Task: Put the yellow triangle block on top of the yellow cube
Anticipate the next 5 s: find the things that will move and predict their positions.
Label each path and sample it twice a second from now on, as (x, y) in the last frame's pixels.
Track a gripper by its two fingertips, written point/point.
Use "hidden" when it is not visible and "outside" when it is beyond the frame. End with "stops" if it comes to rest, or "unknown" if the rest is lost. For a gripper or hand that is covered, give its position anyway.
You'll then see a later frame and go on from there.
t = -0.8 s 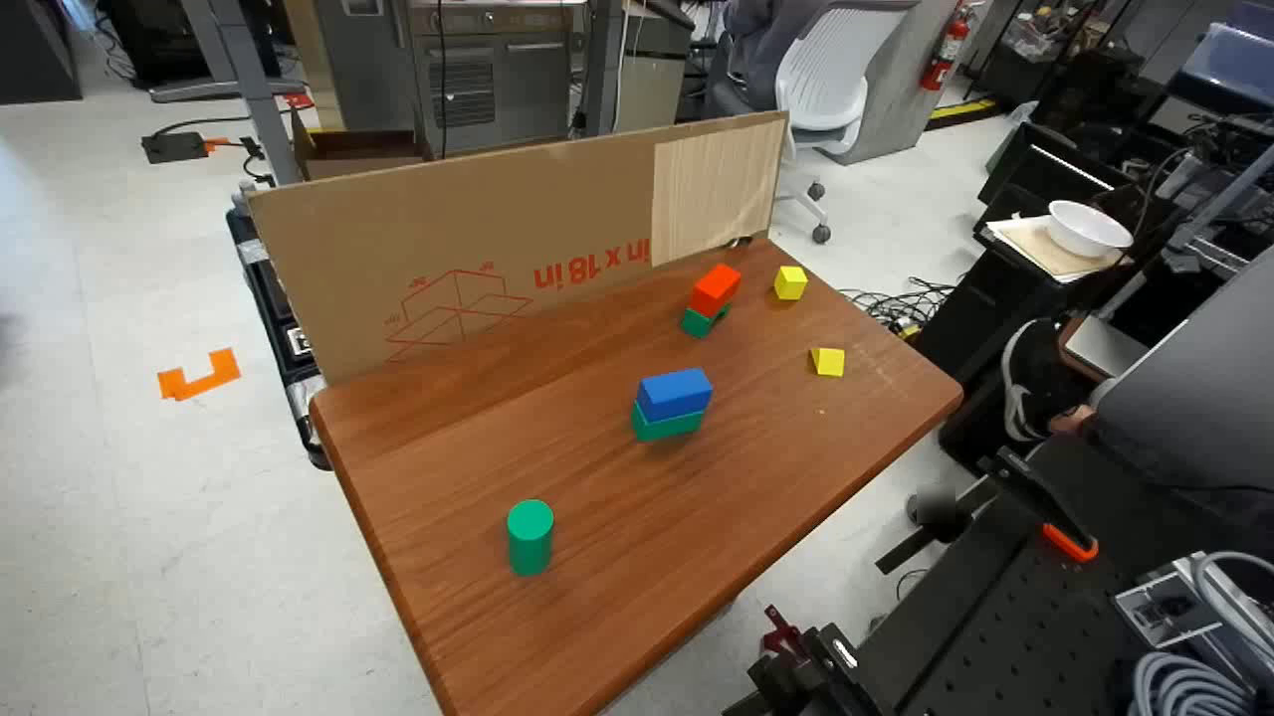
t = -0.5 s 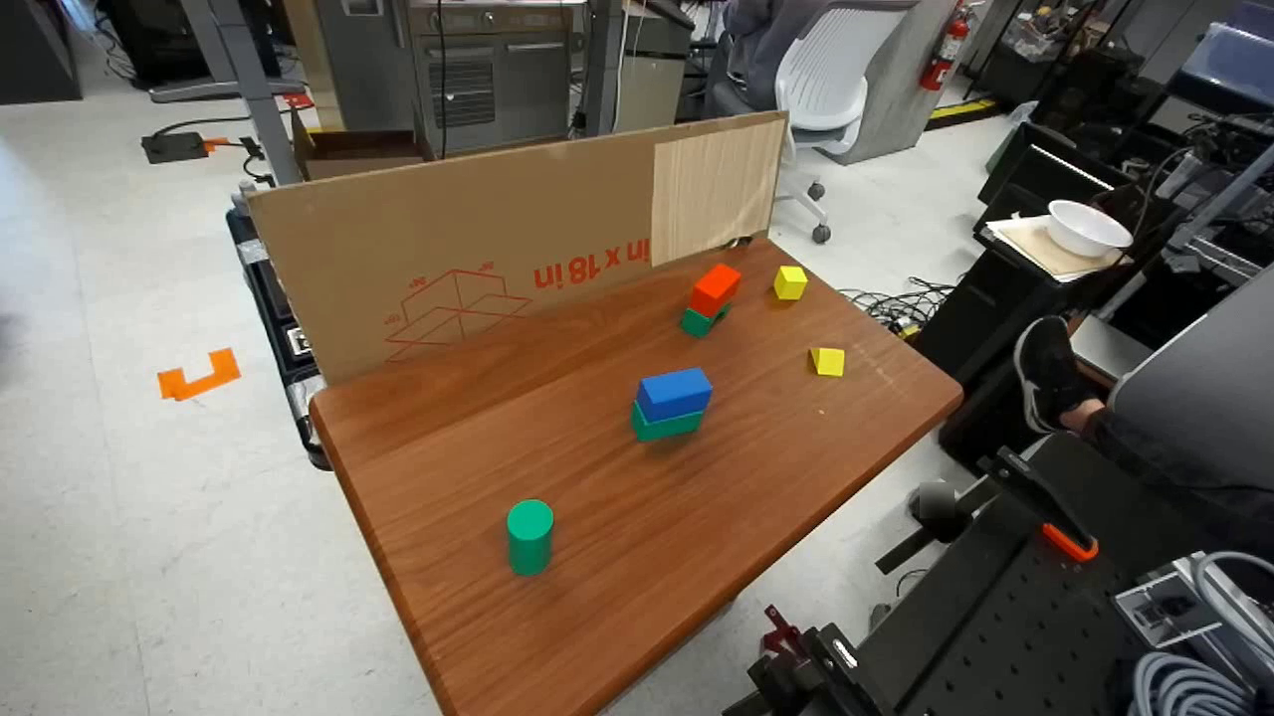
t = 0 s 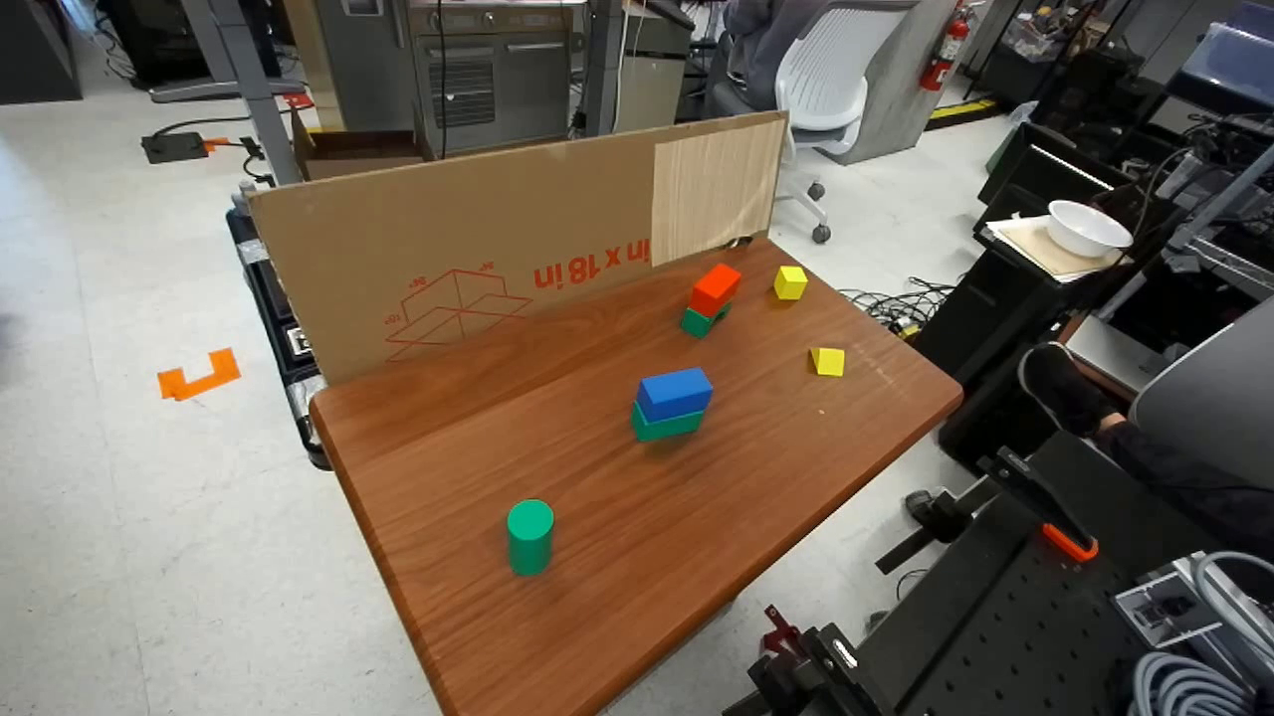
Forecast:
gripper: outside outside outside outside outside/(1219, 198) (1126, 341)/(1023, 354) (988, 411)/(899, 408) (916, 415)/(836, 410) (874, 363)/(798, 357) (856, 358)/(782, 353) (841, 356)/(769, 352)

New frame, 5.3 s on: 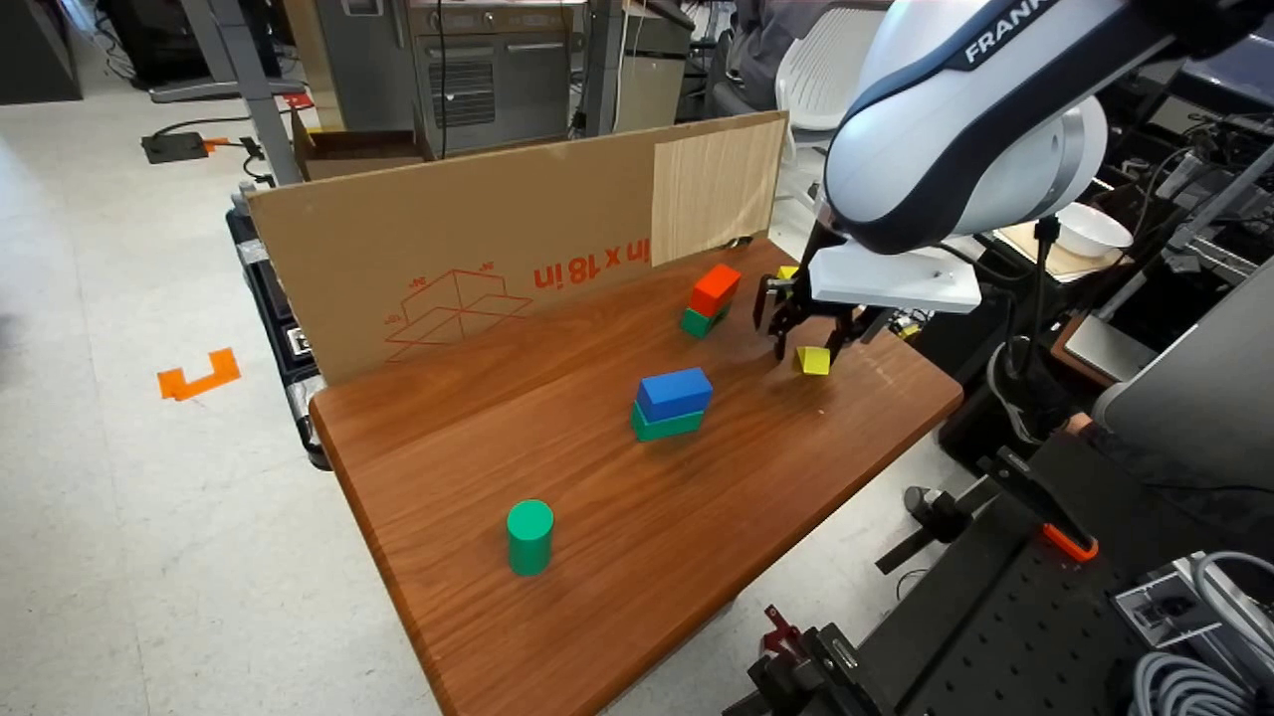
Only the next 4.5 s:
yellow triangle block: (814, 360) (812, 353) (804, 323) (802, 288) (805, 255) (801, 252) (795, 260) stops
gripper: (826, 359)/(780, 357) (824, 354)/(798, 352) (814, 323)/(788, 321) (814, 279)/(788, 276) (820, 251)/(795, 247) (812, 252)/(787, 248) (803, 266)/(779, 263) (812, 266)/(770, 262) (828, 246)/(760, 238) (855, 246)/(782, 247)

